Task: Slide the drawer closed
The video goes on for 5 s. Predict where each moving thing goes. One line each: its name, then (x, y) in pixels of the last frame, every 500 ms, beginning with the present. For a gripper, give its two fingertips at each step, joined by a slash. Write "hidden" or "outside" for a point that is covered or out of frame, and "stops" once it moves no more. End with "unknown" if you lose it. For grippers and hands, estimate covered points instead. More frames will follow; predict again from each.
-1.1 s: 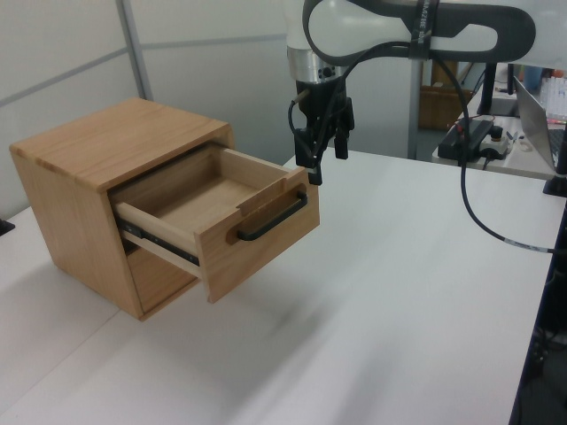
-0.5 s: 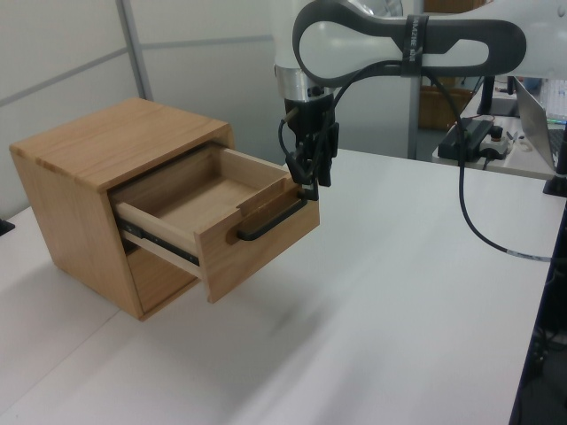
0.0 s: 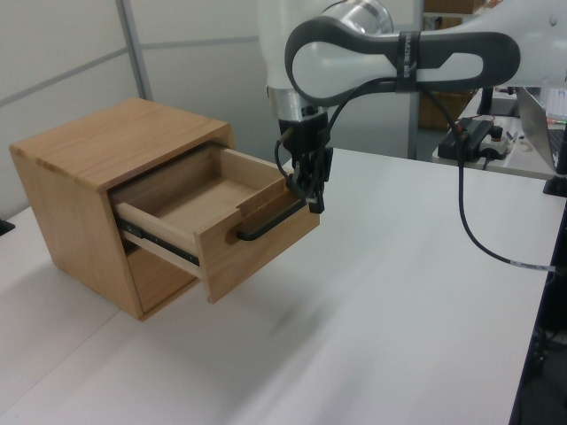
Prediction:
wooden drawer with black handle: (225, 214) (225, 214) (210, 207) (189, 198) (167, 188) (152, 182) (145, 178) stops
gripper: (317, 213)/(316, 213) (291, 237)/(291, 237) (274, 225)/(274, 225) (244, 218)/(244, 218) (212, 209)/(212, 210) (194, 197)/(193, 197) (185, 183)/(185, 183) (202, 186)/(202, 186) (246, 203)/(246, 203) (292, 198)/(285, 202) (318, 180)/(301, 195)

